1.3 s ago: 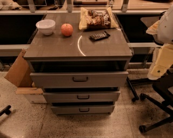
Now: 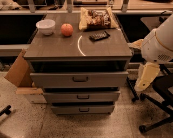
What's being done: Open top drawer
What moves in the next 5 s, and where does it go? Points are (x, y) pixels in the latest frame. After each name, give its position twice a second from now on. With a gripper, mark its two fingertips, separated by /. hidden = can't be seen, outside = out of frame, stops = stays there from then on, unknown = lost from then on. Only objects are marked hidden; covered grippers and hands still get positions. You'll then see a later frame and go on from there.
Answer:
grey top drawer: (79, 75) (79, 75) (79, 75) (79, 75) (79, 75) (79, 75) (79, 75) (79, 75) (79, 75) (79, 80) (79, 85)
robot gripper with yellow fingers: (131, 45)/(137, 90) (123, 53)/(133, 95) (116, 61)/(129, 101) (110, 67)/(125, 105) (108, 69)/(120, 104) (107, 68)/(117, 101) (105, 68)/(115, 99) (103, 67)/(112, 97) (102, 71)/(108, 94) (102, 79)/(106, 92) (104, 88)/(106, 97)

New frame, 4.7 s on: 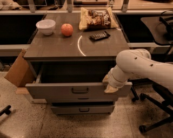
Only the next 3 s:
grey top drawer: (79, 81) (79, 87) (79, 89) (78, 91) stops
robot gripper with yellow fingers: (103, 81)/(105, 91) (105, 91)/(107, 100) (106, 97)/(107, 105) (105, 100)/(107, 108) (105, 101)/(107, 109) (105, 98)/(108, 109) (106, 89)/(111, 111)

